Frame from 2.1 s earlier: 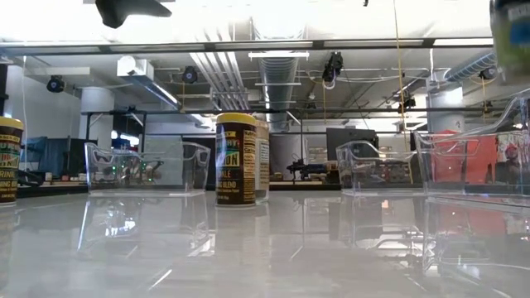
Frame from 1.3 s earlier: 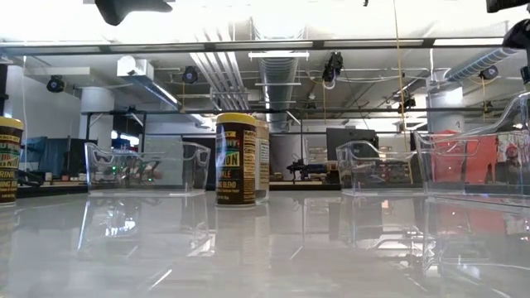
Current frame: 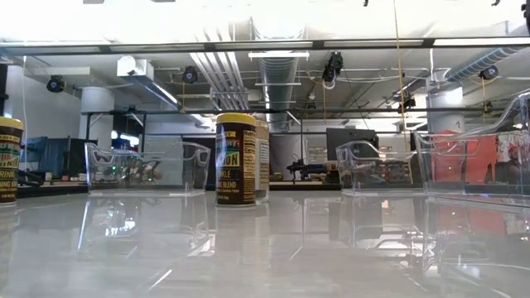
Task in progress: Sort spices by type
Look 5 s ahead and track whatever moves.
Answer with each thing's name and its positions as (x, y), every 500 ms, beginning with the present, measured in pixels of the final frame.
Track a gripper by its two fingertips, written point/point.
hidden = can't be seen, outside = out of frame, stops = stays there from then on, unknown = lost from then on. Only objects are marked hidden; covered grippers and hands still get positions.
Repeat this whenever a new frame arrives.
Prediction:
robot's left gripper: outside outside outside outside outside outside outside outside (147, 4)/outside (137, 35)/(131, 9) (147, 62)/(147, 41)
robot's right gripper: outside outside outside outside outside outside outside/(448, 21) outside/(344, 22) (269, 22)/(283, 52) (240, 39)/(258, 60) (219, 47)/(232, 71)

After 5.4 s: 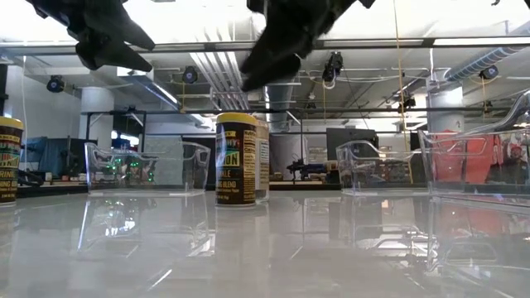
glass spice jar with tan lid: (252, 161) (252, 161) (252, 161) (252, 161) (252, 161) (253, 161) (255, 162) (257, 162) (257, 156) (268, 119) (341, 71)
robot's left gripper: (151, 68)/(153, 49) (151, 81)/(156, 61) (151, 92)/(158, 74) (142, 95)/(147, 80) (141, 94)/(146, 78) (140, 94)/(144, 77) (139, 94)/(143, 78) (139, 93)/(144, 76) (138, 82)/(142, 61) (130, 54)/(128, 22) (138, 24)/outside
robot's right gripper: (244, 74)/(245, 90) (256, 100)/(257, 111) (234, 102)/(248, 114) (233, 104)/(254, 112) (231, 124)/(253, 129) (238, 126)/(259, 131) (242, 127)/(261, 134) (245, 135)/(262, 142) (244, 135)/(257, 141) (248, 71)/(258, 81) (340, 44)/(339, 50)

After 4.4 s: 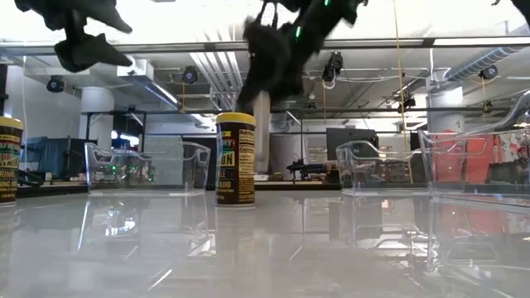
glass spice jar with tan lid: (253, 132) (331, 64) (361, 105) (362, 143) (366, 161) (367, 164) stops
robot's left gripper: (131, 64)/(129, 34) (137, 31)/outside outside outside outside outside outside outside outside outside outside
robot's right gripper: (241, 99)/(252, 107) (327, 38)/(328, 47) (364, 84)/(359, 88) (357, 125)/(351, 127) (369, 145)/(357, 147) (371, 146)/(357, 148) (371, 148)/(354, 148) (364, 130)/(348, 131) (364, 111)/(364, 113) (363, 133)/(364, 134) (363, 143)/(363, 143)

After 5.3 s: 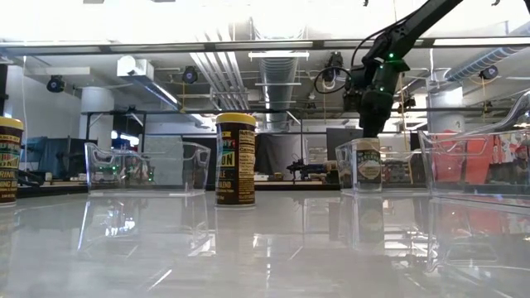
robot's right gripper: (363, 142)/(363, 142) (362, 140)/(362, 140) (352, 87)/(352, 87) (340, 20)/(340, 21) outside outside outside outside outside outside outside

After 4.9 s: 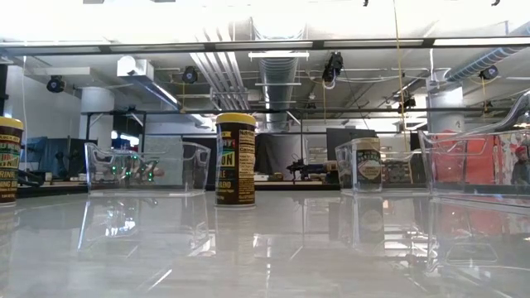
glass spice jar with tan lid: hidden hidden hidden (465, 2) (395, 16) (377, 50) (389, 101) (397, 141) (395, 157) (394, 163) (394, 165)
robot's right gripper: outside outside outside outside outside/(396, 5) (387, 41)/(369, 42) (418, 87)/(394, 88) (409, 124)/(386, 125) (410, 144)/(387, 146) (406, 144)/(381, 146) (399, 116)/(376, 115)

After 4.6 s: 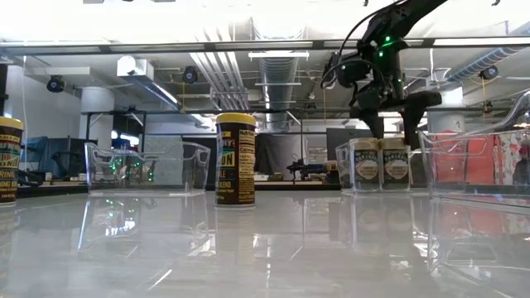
brown seasoning canister with yellow lid: (235, 161) (235, 161) (235, 161) (235, 161) (235, 161) (235, 161) (235, 161) (232, 153) (219, 116) (206, 79) (181, 106)
robot's left gripper: outside outside outside outside (246, 31)/(218, 25) (252, 94)/(223, 91) (258, 119)/(218, 118) (257, 138)/(219, 138) (256, 136)/(232, 135) (222, 62)/(209, 54) (181, 91)/(180, 88)
robot's right gripper: (406, 141)/(381, 142) (394, 105)/(371, 104) (343, 19)/(326, 32) outside outside outside outside outside outside outside outside

